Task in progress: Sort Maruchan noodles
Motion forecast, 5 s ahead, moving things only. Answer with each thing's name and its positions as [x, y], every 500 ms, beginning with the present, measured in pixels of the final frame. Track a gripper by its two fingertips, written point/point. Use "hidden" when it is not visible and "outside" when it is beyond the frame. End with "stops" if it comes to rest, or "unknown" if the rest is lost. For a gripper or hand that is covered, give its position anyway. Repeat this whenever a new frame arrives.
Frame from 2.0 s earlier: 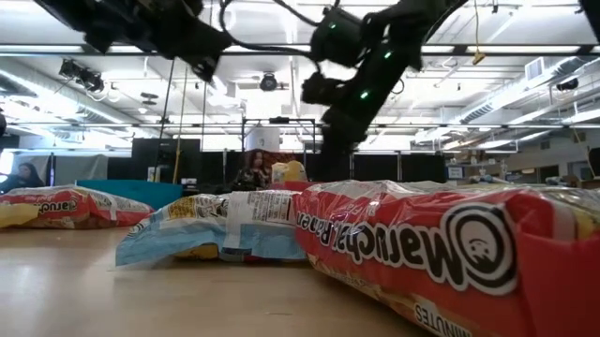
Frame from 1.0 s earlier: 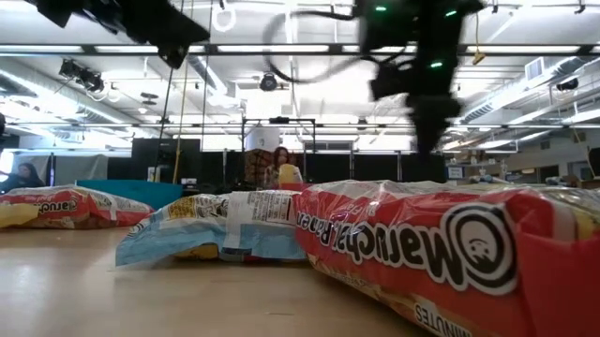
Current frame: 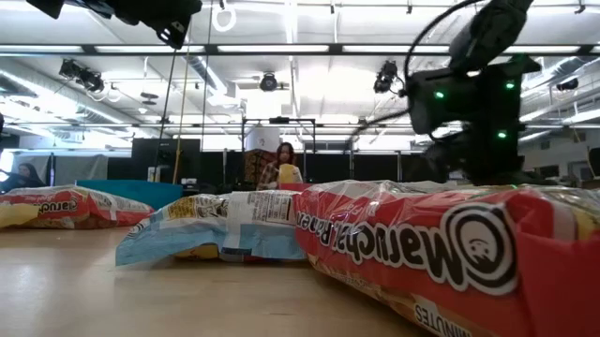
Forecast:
yellow Maruchan noodle packet: hidden hidden [333, 115] [342, 137] [321, 159] [318, 161] [315, 162] [311, 164] [300, 171] [302, 159] [315, 156]
robot's left gripper: [197, 5]/[196, 4] [196, 8]/[195, 7] [194, 22]/[194, 21] [216, 100]/[216, 100] [225, 138]/[225, 138] [233, 136]/[233, 136] [233, 135]/[234, 135] [239, 134]/[240, 134] [257, 151]/[263, 152] [251, 153]/[255, 158] [247, 154]/[252, 159]
robot's right gripper: [494, 224]/[491, 222] [369, 146]/[369, 146] [328, 79]/[328, 79] [342, 115]/[342, 115] [315, 140]/[315, 140] [311, 142]/[311, 142] [313, 144]/[313, 144] [315, 148]/[315, 148] [297, 155]/[297, 155] [305, 145]/[305, 145] [324, 136]/[324, 136]

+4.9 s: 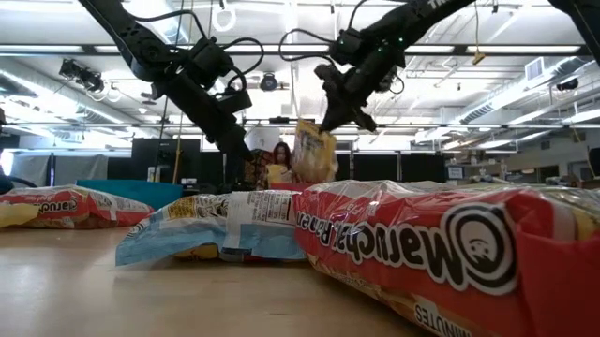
yellow Maruchan noodle packet: [314, 153] [321, 168] [314, 175] [307, 181] [291, 183] [287, 184] [286, 184] [281, 182] stops
yellow Maruchan noodle packet: [279, 183] [279, 183] [277, 183] [275, 183] [265, 183] [264, 183] [266, 183] [264, 181] stops
red bin: [310, 197] [310, 197] [308, 197] [305, 197] [296, 197] [295, 197] [297, 197] [296, 195] [293, 196] stops
robot's left gripper: [248, 154]/[252, 158] [249, 154]/[254, 158] [246, 161]/[250, 164] [238, 171]/[241, 173] [243, 194]/[246, 197] [256, 188]/[260, 191] [240, 175]/[244, 182] [254, 187]/[257, 190] [236, 169]/[240, 173] [230, 127]/[231, 122] [225, 79]/[211, 67]
robot's right gripper: [320, 132]/[320, 132] [319, 152]/[319, 152] [300, 153]/[301, 153] [319, 154]/[325, 156] [323, 197]/[323, 192] [291, 178]/[295, 177] [320, 191]/[322, 187] [293, 194]/[296, 193] [303, 172]/[306, 170] [350, 76]/[350, 80] outside

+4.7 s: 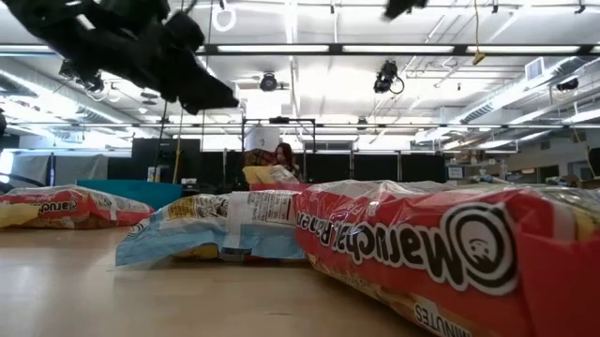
yellow Maruchan noodle packet: hidden hidden hidden hidden hidden [471, 179] [406, 178] [361, 161] [324, 153] [318, 175] [320, 178]
yellow Maruchan noodle packet: [261, 183] [261, 183] [261, 183] [261, 183] [261, 183] [261, 183] [261, 183] [261, 183] [261, 183] [263, 183] [273, 183]
robot's left gripper: [236, 100]/[231, 91] [218, 76]/[201, 63] [217, 70]/[199, 57] [216, 74]/[199, 61] [209, 80]/[190, 65] [211, 82]/[193, 69] [213, 83]/[196, 69] [226, 120]/[226, 117] [209, 158]/[214, 162] [231, 179]/[235, 186] [260, 174]/[263, 182]
robot's right gripper: [393, 6]/[388, 21] outside outside [470, 184]/[467, 183] [475, 207]/[468, 215] [461, 221]/[461, 222] [403, 127]/[403, 127] [348, 107]/[348, 107] [321, 132]/[321, 132] [322, 151]/[322, 151] [294, 152]/[295, 153]

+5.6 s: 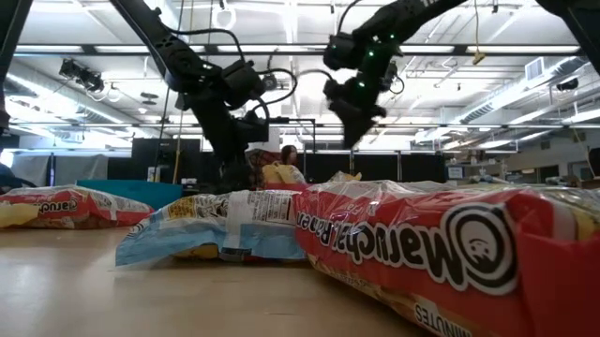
yellow Maruchan noodle packet: [339, 190] [327, 186] [323, 182] [326, 182] [320, 183] [312, 183] stops
yellow Maruchan noodle packet: [2, 214] [2, 214] [2, 214] [2, 214] [2, 214] [2, 214] [2, 214] [2, 214] [3, 214] [8, 211] [24, 177]
robot's left gripper: [246, 176]/[248, 185] [258, 179]/[262, 186] [269, 176]/[273, 184] [268, 177]/[271, 184] [264, 170]/[269, 177] [204, 132]/[207, 135] [119, 72]/[107, 50] outside outside outside outside
robot's right gripper: [346, 149]/[352, 148] [333, 179]/[336, 177] [297, 165]/[302, 165] [347, 175]/[349, 172] [323, 197]/[326, 194] [345, 159]/[348, 157] [342, 114]/[344, 112] [344, 96]/[344, 94] [342, 95]/[343, 93] stops

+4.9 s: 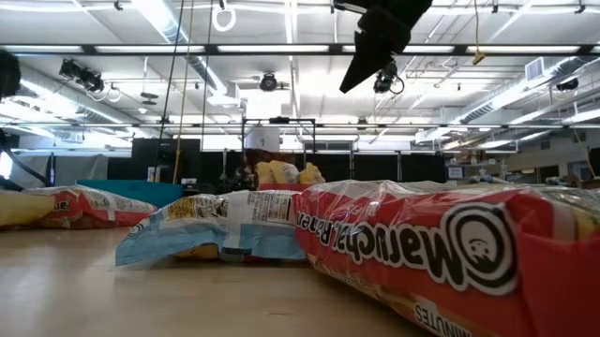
yellow Maruchan noodle packet: [286, 181] [286, 181] [286, 181] [286, 181] [286, 181] [286, 181] [286, 181] [288, 180] [303, 180] stops
yellow Maruchan noodle packet: [312, 183] [312, 183] [312, 183] [312, 183] [312, 183] [312, 183] [312, 183] [313, 182] [326, 183] [329, 183] [324, 183]
yellow Maruchan noodle packet: [11, 208] [75, 56] [172, 33] [269, 9] [319, 38] [339, 100] [345, 149] [350, 167] [359, 174] [355, 177] [347, 178]
yellow Maruchan noodle packet: [267, 181] [267, 181] [267, 181] [267, 181] [267, 181] [267, 181] [267, 181] [269, 180] [284, 180] stops
red bin: [300, 197] [300, 197] [300, 197] [300, 197] [300, 197] [300, 197] [300, 197] [302, 196] [316, 196] stops
robot's left gripper: outside [43, 31]/[43, 31] outside outside outside [185, 37]/[184, 36] [202, 95]/[203, 96] [218, 152]/[222, 157] [242, 181]/[246, 187] [260, 180]/[265, 186] [247, 191]/[251, 199]
robot's right gripper: [342, 93]/[342, 92] [322, 87]/[317, 92] outside/[273, 1] outside outside [322, 76]/[331, 81] [328, 151]/[339, 154] [332, 179]/[344, 183] [351, 184]/[363, 185] [349, 184]/[365, 186] [332, 163]/[351, 169]

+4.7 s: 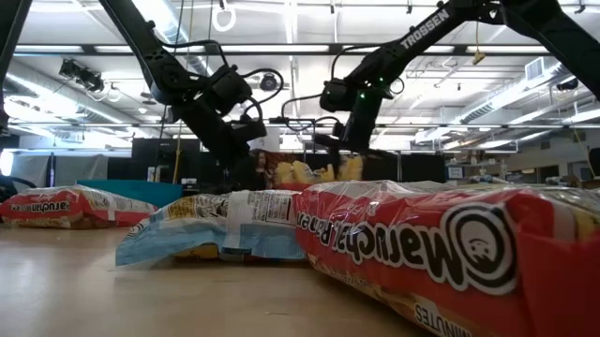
yellow Maruchan noodle packet: [303, 181] [301, 181] [302, 181] [305, 181] [306, 181] [298, 181] [286, 183] stops
yellow Maruchan noodle packet: [325, 183] [323, 183] [324, 183] [325, 183] [326, 183] [319, 184] [308, 184] stops
yellow Maruchan noodle packet: [350, 178] [345, 178] [345, 179] [347, 182] [348, 183] [340, 182] [329, 182] stops
yellow Maruchan noodle packet: [285, 181] [283, 181] [284, 181] [287, 181] [288, 181] [280, 181] [267, 183] stops
red bin: [319, 197] [317, 197] [317, 197] [320, 197] [321, 197] [313, 197] [302, 198] stops
red Maruchan noodle packet: hidden hidden hidden hidden hidden hidden hidden hidden hidden [404, 134] [463, 146]
robot's left gripper: [258, 182]/[263, 189] [245, 193]/[249, 200] [248, 192]/[253, 199] [248, 193]/[252, 199] [242, 140]/[248, 142] [221, 121]/[211, 112] [206, 94]/[181, 75] [185, 105]/[160, 89] [160, 58]/[131, 38] [153, 75]/[129, 61] [157, 56]/[131, 39]
robot's right gripper: [331, 182]/[351, 187] [331, 153]/[347, 157] [335, 178]/[336, 178] [333, 175]/[335, 175] [379, 163]/[382, 162] [358, 194]/[359, 193] [355, 144]/[354, 143] [363, 222]/[348, 192] [345, 228]/[343, 221] [407, 112]/[407, 112] [485, 117]/[485, 117]

